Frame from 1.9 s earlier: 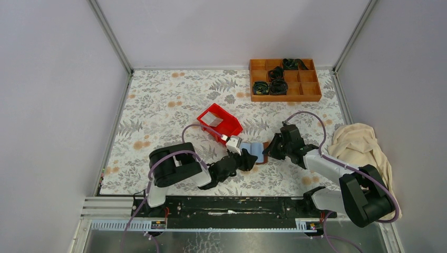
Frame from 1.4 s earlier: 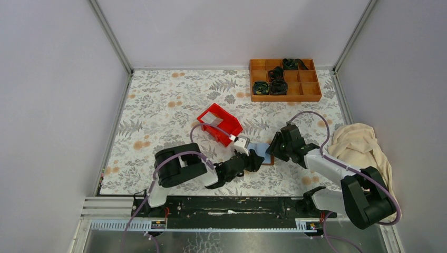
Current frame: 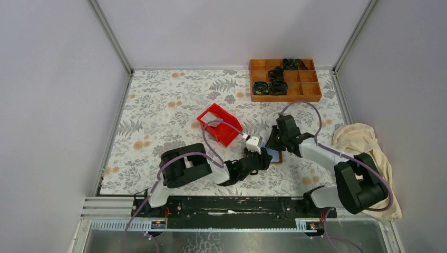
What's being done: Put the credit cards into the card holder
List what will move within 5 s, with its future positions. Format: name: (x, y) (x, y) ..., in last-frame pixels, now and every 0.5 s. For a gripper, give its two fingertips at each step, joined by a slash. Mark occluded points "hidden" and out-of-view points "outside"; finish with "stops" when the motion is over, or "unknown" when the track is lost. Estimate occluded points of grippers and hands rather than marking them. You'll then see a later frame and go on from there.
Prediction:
brown card holder with blue sleeves: (267, 154) (266, 153) (265, 152) (264, 152) (260, 152) (254, 153) stops
robot's left gripper: (263, 153)/(270, 155) (258, 155)/(266, 157) (253, 155)/(261, 157) (250, 154)/(258, 155) (246, 155)/(254, 156) (234, 158)/(242, 158) (229, 153)/(238, 154) (227, 147)/(237, 148) (218, 142)/(230, 142) (203, 132)/(218, 133) (206, 132)/(222, 131)
robot's right gripper: (266, 145)/(266, 145) (267, 148)/(267, 148) (267, 147)/(267, 147) (267, 147)/(267, 147) (264, 148)/(264, 148) (255, 148)/(255, 148) (253, 146)/(253, 146) (254, 147)/(257, 147) (247, 136)/(253, 136) (240, 114)/(257, 112) (226, 100)/(243, 97)

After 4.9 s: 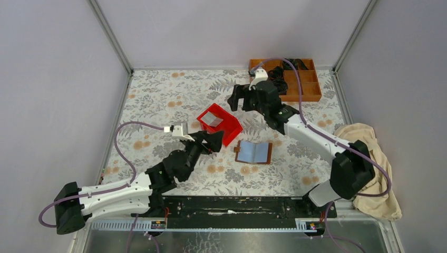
gold credit card with black stripe: hidden hidden hidden hidden hidden hidden hidden (218, 113) (224, 118) (229, 130) (232, 144)
robot's left gripper: (207, 131)/(222, 131) (195, 135)/(211, 130) (187, 134)/(199, 127) (190, 137)/(201, 129) (192, 138)/(202, 130) (192, 138)/(203, 130) (192, 138)/(203, 130) (193, 137)/(203, 130) (193, 134)/(205, 128) (207, 131)/(218, 132) (221, 141)/(230, 148)
robot's right gripper: (229, 100)/(246, 98) (213, 111)/(228, 104) (208, 114)/(221, 106) (205, 117)/(217, 109) (206, 117)/(215, 113) (209, 114)/(212, 113) (210, 113)/(212, 113) (214, 111)/(214, 111) (222, 109)/(222, 109) (236, 121)/(236, 121) (236, 139)/(236, 139)

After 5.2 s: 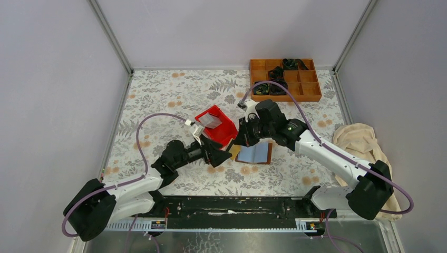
gold credit card with black stripe: (234, 150) (232, 157) (233, 157) (233, 154) (236, 150) (240, 151) (243, 151) (247, 151) (255, 149) (259, 149) (258, 151)
robot's left gripper: (224, 145)/(232, 153) (227, 148)/(233, 156) (231, 153)/(232, 155) (232, 152)/(232, 152) (233, 146)/(233, 146) (239, 148)/(239, 148) (239, 148)/(240, 148) (234, 146)/(238, 145) (234, 149)/(240, 149) (233, 154)/(238, 154) (234, 155)/(238, 155)
robot's right gripper: (234, 142)/(234, 142) (232, 147)/(232, 147) (233, 146)/(233, 146) (233, 141)/(239, 139) (243, 144)/(251, 143) (242, 146)/(247, 146) (243, 148)/(243, 148) (250, 147)/(250, 147) (257, 145)/(257, 145) stops

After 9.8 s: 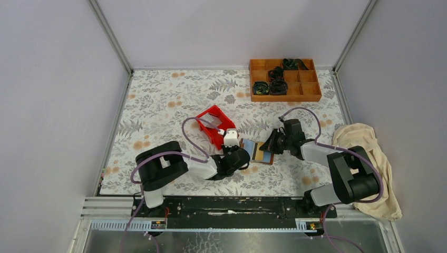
brown card holder with blue sleeves: (256, 152) (255, 152) (254, 152) (254, 152) (254, 152) (254, 152) (254, 152) (255, 152) (258, 153) (262, 154) (266, 153)
robot's right gripper: (260, 149)/(260, 149) (259, 149)/(259, 149) (259, 150)/(259, 150) (259, 150)/(259, 150) (258, 150)/(258, 150) (258, 150)/(258, 150) (255, 150)/(255, 150) (250, 148)/(256, 150) (253, 150)/(261, 152) (250, 148)/(258, 150) (250, 146)/(261, 149)

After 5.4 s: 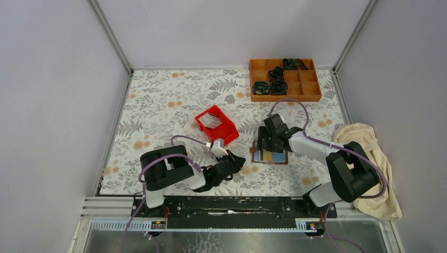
robot's left gripper: (243, 160)/(243, 160) (244, 161)/(244, 161) (245, 160)/(245, 160) (249, 160)/(249, 160) (252, 160)/(252, 160) (252, 160)/(252, 160) (245, 162)/(245, 162) (246, 161)/(246, 161) (245, 160)/(245, 160) stops
robot's right gripper: (258, 148)/(270, 150) (261, 147)/(274, 148) (273, 145)/(273, 145) (275, 151)/(275, 151) (271, 150)/(271, 150) stops

